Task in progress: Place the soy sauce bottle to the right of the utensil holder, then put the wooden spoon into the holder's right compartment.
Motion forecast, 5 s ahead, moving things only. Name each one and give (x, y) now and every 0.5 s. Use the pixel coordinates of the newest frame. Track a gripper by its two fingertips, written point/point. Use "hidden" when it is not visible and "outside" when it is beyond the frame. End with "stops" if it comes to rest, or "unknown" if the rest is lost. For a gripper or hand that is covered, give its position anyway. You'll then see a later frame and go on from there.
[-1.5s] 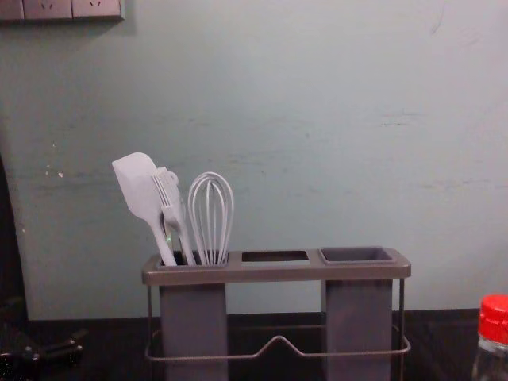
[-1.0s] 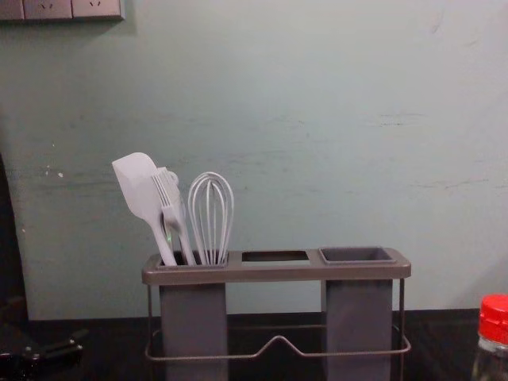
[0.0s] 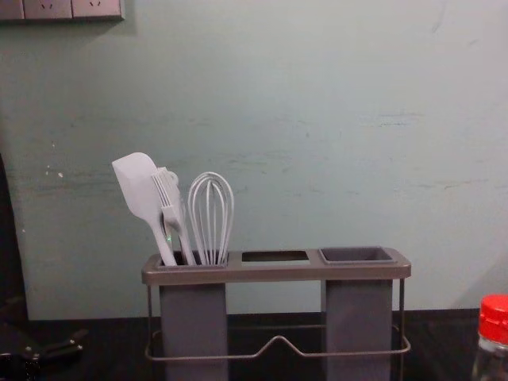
soy sauce bottle with red cap: (493, 349) (493, 349) (493, 349) (493, 349) (493, 349) (493, 349) (493, 349) (493, 349) (494, 349) (498, 349) (503, 348)
robot's right gripper: (492, 340)/outside (492, 340)/outside outside outside outside outside (447, 321)/(498, 288) (428, 327)/(479, 294) (442, 317)/(478, 295) (457, 307)/(476, 295) (484, 257)/(503, 245)

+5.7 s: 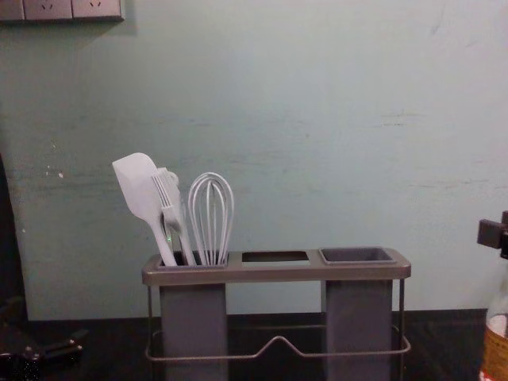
soy sauce bottle with red cap: (498, 332) (479, 321) (453, 320) (437, 324) stops
robot's right gripper: (485, 233)/(504, 224) (448, 237)/(467, 231) (424, 241)/(443, 236) (413, 242)/(437, 236) (407, 236)/(454, 228) (411, 227)/(460, 218) (398, 181)/(448, 166) (351, 284)/(401, 245) outside/(382, 337) outside/(382, 332) outside/(378, 372)

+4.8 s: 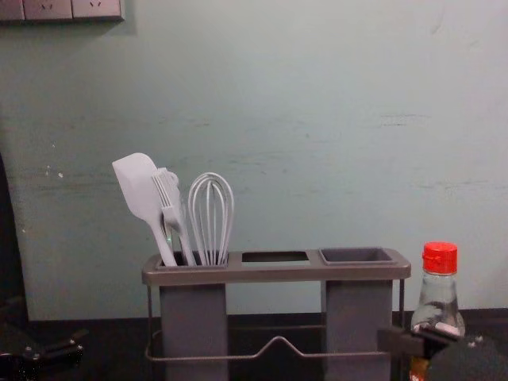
wooden spoon: hidden hidden hidden hidden hidden hidden hidden hidden hidden (389, 354) (436, 289)
robot's right gripper: outside/(380, 339) outside outside outside outside outside outside outside outside outside/(398, 359) (365, 274)/(426, 231)

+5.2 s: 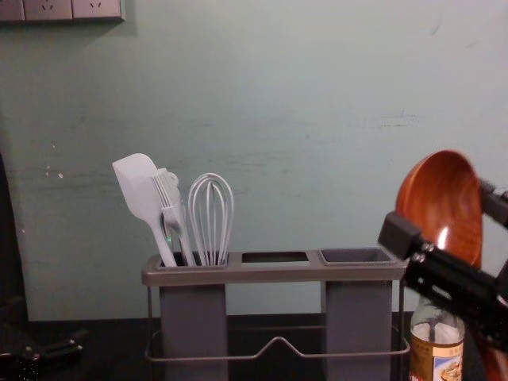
wooden spoon: (454, 263) (464, 258) (456, 251) (420, 221) (376, 171) (344, 142) (322, 129) (318, 173) (324, 221) (331, 236) (338, 244)
robot's right gripper: (387, 230)/(455, 190) (397, 221)/(469, 183) (404, 223)/(473, 188) (353, 169)/(410, 145) (321, 107)/(370, 94) (294, 87)/(340, 76) (272, 73)/(316, 62) (269, 119)/(312, 104) (273, 180)/(315, 159) (283, 197)/(325, 174) (293, 203)/(336, 180)

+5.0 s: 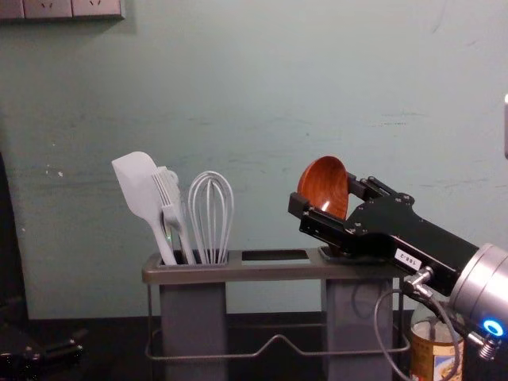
wooden spoon: (338, 244) (340, 243) (338, 250) (337, 256) stops
robot's right gripper: (293, 203)/(336, 180) (297, 201)/(340, 180) (297, 187)/(350, 165) (353, 116)/(412, 104) (456, 112)/outside (492, 172)/outside (485, 270)/outside (488, 319)/outside (492, 331)/outside (491, 325)/outside (491, 325)/outside

